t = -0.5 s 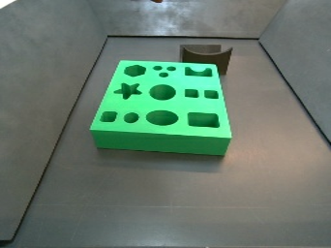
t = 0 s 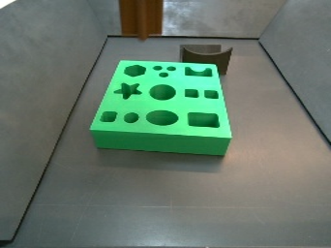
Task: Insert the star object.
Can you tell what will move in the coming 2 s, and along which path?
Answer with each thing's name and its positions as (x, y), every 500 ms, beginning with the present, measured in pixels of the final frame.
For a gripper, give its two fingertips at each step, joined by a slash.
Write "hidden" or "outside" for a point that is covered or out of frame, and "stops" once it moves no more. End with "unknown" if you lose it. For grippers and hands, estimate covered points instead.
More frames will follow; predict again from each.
brown star-shaped peg: (141, 11) (123, 32) (130, 57) (125, 64) (119, 66)
robot gripper: outside (111, 15)/(144, 28) (121, 42)/(149, 55) (115, 51)/(143, 63) (109, 53)/(137, 65)

